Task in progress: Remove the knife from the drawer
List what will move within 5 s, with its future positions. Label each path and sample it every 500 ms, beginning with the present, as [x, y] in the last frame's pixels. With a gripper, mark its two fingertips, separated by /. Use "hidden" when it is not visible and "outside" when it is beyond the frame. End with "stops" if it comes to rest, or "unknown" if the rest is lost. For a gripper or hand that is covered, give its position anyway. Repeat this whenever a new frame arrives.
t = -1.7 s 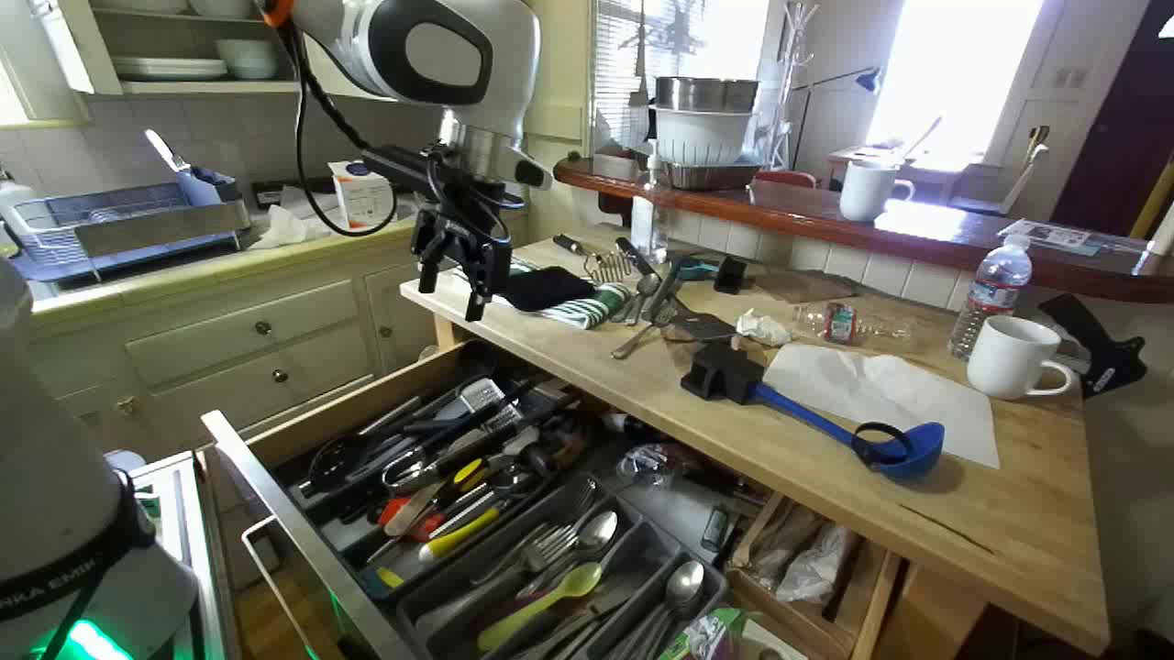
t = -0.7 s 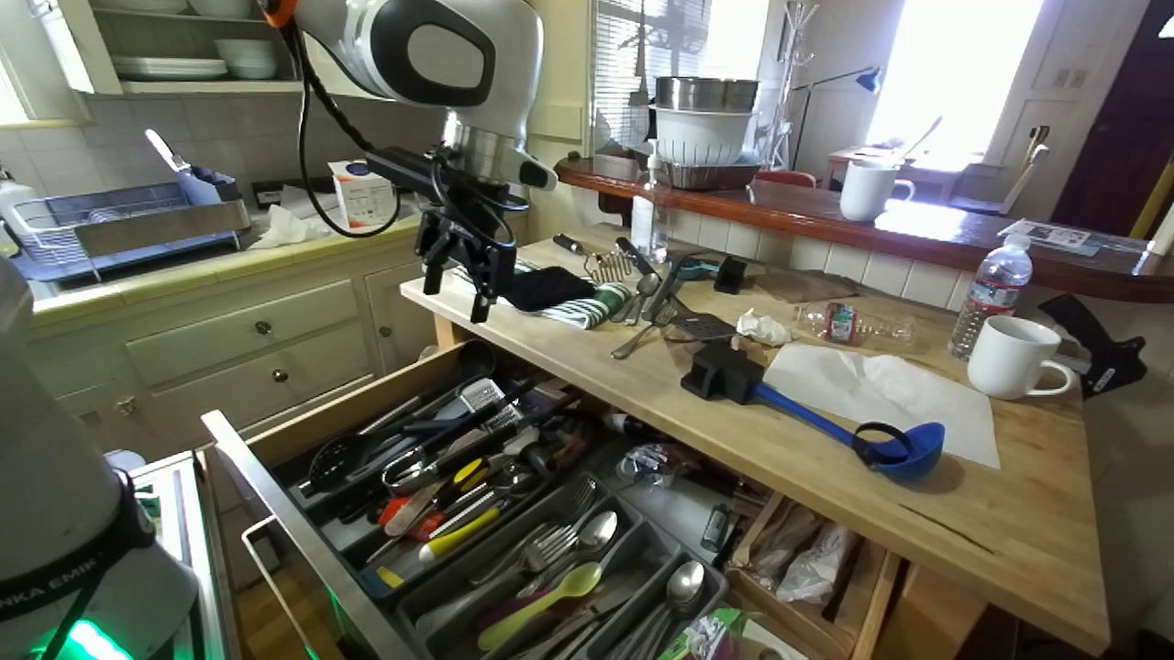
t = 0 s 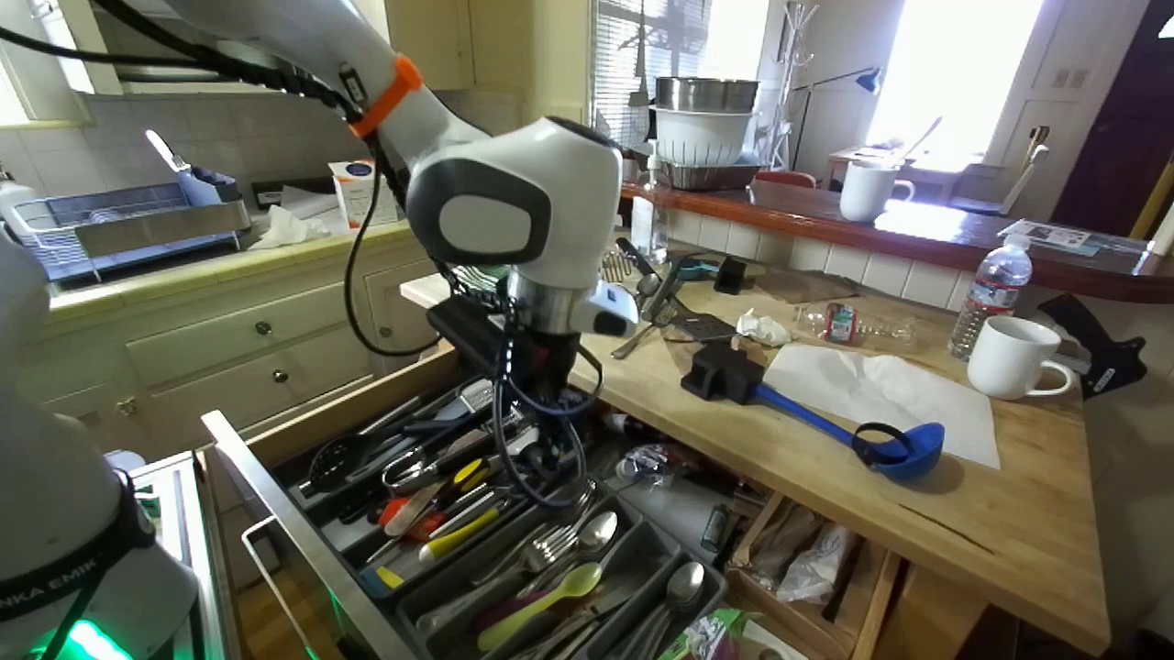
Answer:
gripper: [546, 456]/[501, 414] [557, 504]/[511, 458] [557, 503]/[513, 454] [586, 567]/[548, 511] [586, 580]/[551, 522] [600, 600]/[568, 542] [601, 622]/[572, 569] [592, 625]/[573, 587] [583, 633]/[570, 604] [580, 630]/[573, 615] [580, 633]/[570, 615]

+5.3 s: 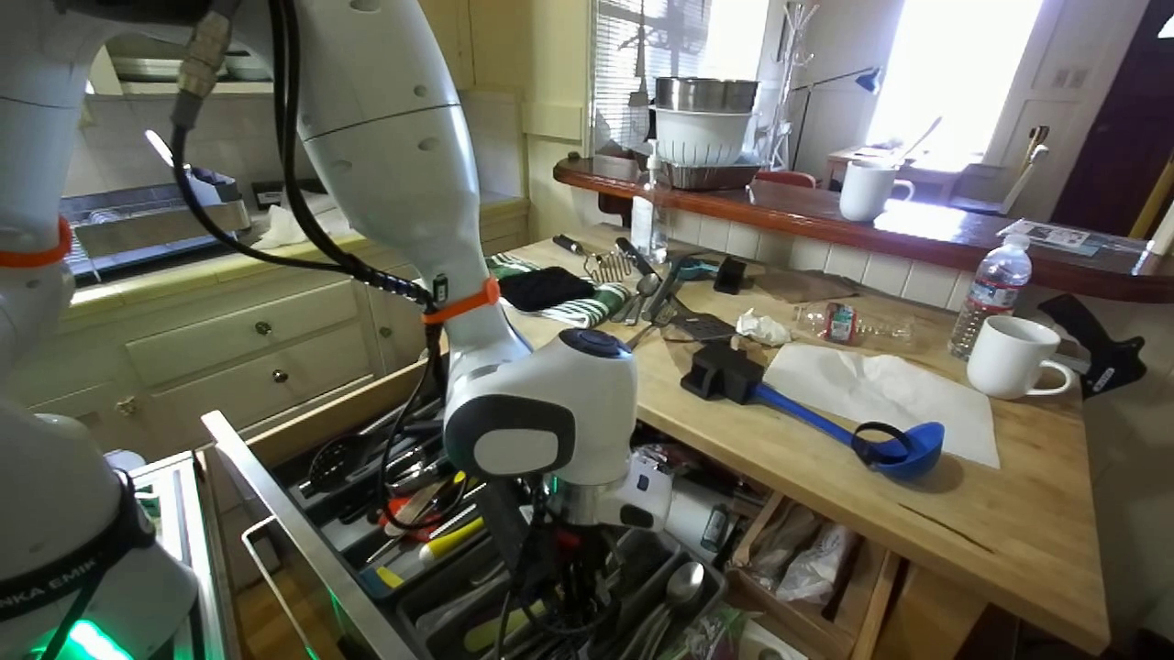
silver butter knife: [580, 623] [579, 623] [565, 620] [537, 610] [530, 566] [532, 517] [549, 487] [585, 411] [613, 348] [640, 285] [663, 241]
gripper: [580, 628]/[571, 615] [577, 626]/[573, 621] [556, 620]/[556, 620] [525, 606]/[525, 606] [524, 585]/[524, 585] [524, 524]/[524, 524] [520, 526]/[520, 526] [593, 426]/[593, 426] [645, 227]/[645, 227] [669, 211]/[669, 211] [674, 235]/[674, 235]

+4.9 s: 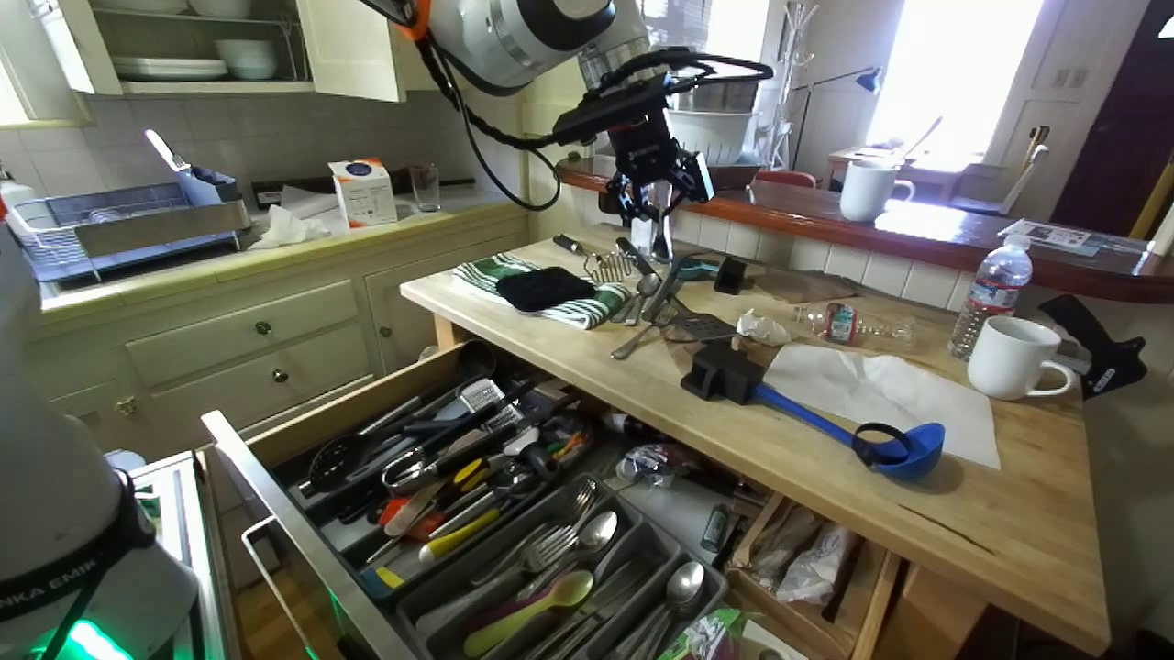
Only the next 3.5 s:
silver butter knife: [662, 240] [666, 250] [675, 280] [670, 306] [669, 326] [668, 337] stops
gripper: [673, 235]/[673, 235] [675, 244]/[675, 244] [683, 268]/[683, 268] [670, 309]/[670, 309] [666, 325]/[666, 325] [667, 345]/[667, 345] [675, 347]/[658, 341] [669, 340]/[626, 324]

